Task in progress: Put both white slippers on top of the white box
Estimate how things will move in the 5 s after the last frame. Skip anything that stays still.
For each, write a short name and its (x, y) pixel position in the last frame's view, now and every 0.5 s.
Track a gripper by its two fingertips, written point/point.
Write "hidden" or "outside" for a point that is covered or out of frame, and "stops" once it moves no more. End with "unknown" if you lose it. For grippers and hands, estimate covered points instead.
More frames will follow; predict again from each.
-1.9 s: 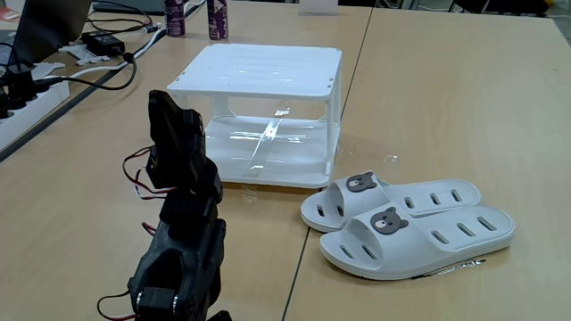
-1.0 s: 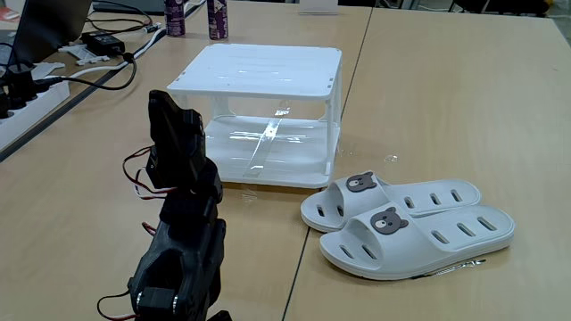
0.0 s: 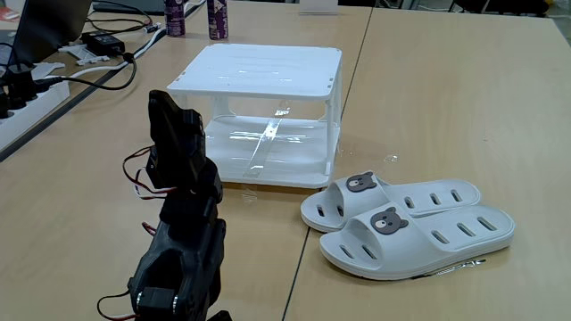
white slipper with bear: (391, 202) (391, 202) (391, 202) (391, 202) (391, 202) (391, 202) (393, 202) (405, 201) (412, 193) (406, 149) (279, 53)
gripper: (156, 98)/(156, 98) (156, 98)/(156, 98) (156, 98)/(156, 98) (156, 98)/(156, 98) (264, 89)/(264, 89) (299, 154)/(296, 168) (362, 168)/(358, 184) (387, 172)/(383, 189) (391, 173)/(390, 176) (413, 113)/(413, 114) outside

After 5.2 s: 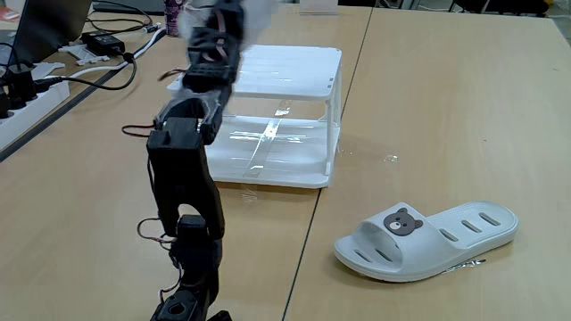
white slipper with bear: (228, 15) (193, 25) (209, 26) (213, 41) (218, 56) stops
gripper: outside (191, 5)/(190, 6) (206, 8)/(206, 9) (214, 14)/(212, 26) (217, 33)/(214, 53) (212, 31)/(209, 53) outside (259, 55)/(259, 55) (331, 184)/(331, 184) (378, 221)/(375, 229) (408, 206)/(402, 221)

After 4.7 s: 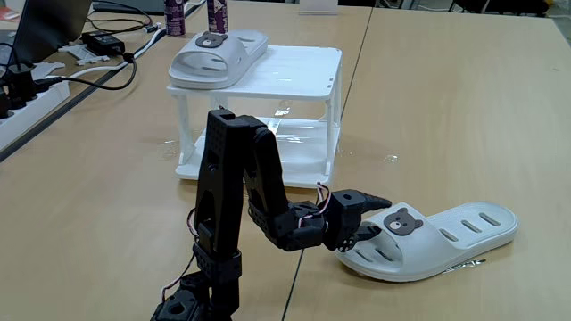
white slipper with bear: (425, 242) (426, 240) (462, 233) (434, 83) (287, 34) (283, 34) (280, 44) (278, 54) (276, 63) stops
gripper: (393, 205)/(387, 220) (414, 202)/(409, 216) (449, 200)/(448, 201) (416, 51)/(416, 52) (275, 7)/(275, 8) (272, 9)/(272, 10) (277, 26)/(277, 27) (277, 41)/(273, 61) (267, 32)/(262, 54) outside (193, 43)/(193, 42)

